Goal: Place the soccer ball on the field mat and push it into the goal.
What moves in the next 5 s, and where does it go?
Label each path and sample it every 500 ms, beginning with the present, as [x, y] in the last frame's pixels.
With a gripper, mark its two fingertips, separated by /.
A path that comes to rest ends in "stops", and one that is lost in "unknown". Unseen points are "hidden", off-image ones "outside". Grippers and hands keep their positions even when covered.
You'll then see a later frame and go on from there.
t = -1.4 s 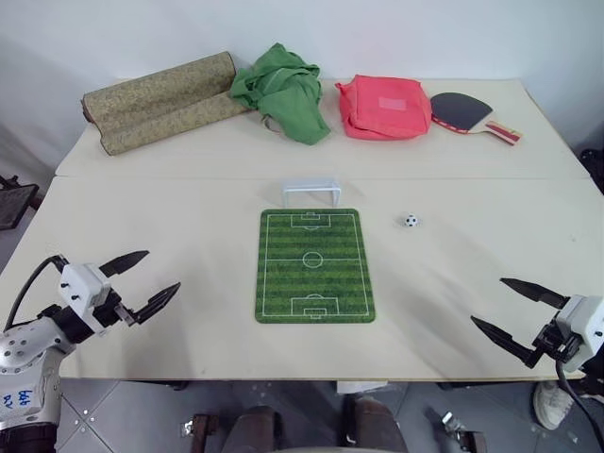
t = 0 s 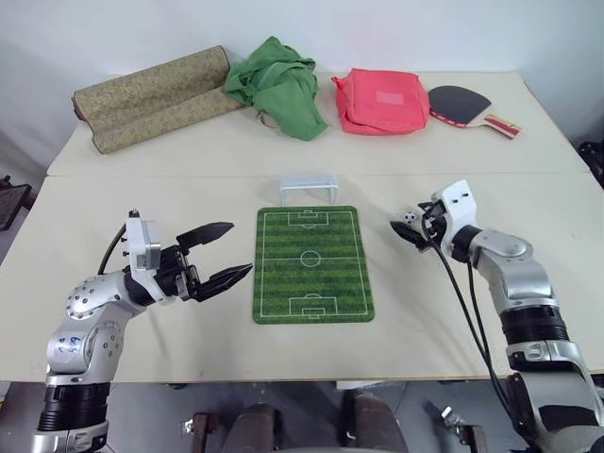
small black-and-white soccer ball: [410, 217] hidden hidden [309, 299] [307, 298] [307, 299] [306, 298] [305, 297] [302, 271] [297, 230] [292, 186]
left gripper: [234, 224]/[253, 264] [226, 228]/[244, 270] [225, 257]/[236, 303] [231, 285]/[236, 336] [232, 286]/[237, 338] [230, 279]/[237, 330] [226, 275]/[232, 326] [221, 271]/[227, 322] [214, 264]/[223, 311] [204, 251]/[219, 293] [187, 237]/[210, 272]
right gripper: [390, 222]/[416, 204] [372, 206]/[384, 193] [334, 253]/[336, 239] [297, 310]/[294, 293] [296, 307]/[292, 289] [300, 314]/[297, 289] [327, 318]/[326, 302] [354, 321]/[355, 315] [343, 309]/[343, 305] [327, 279]/[327, 275] [331, 261]/[330, 258]

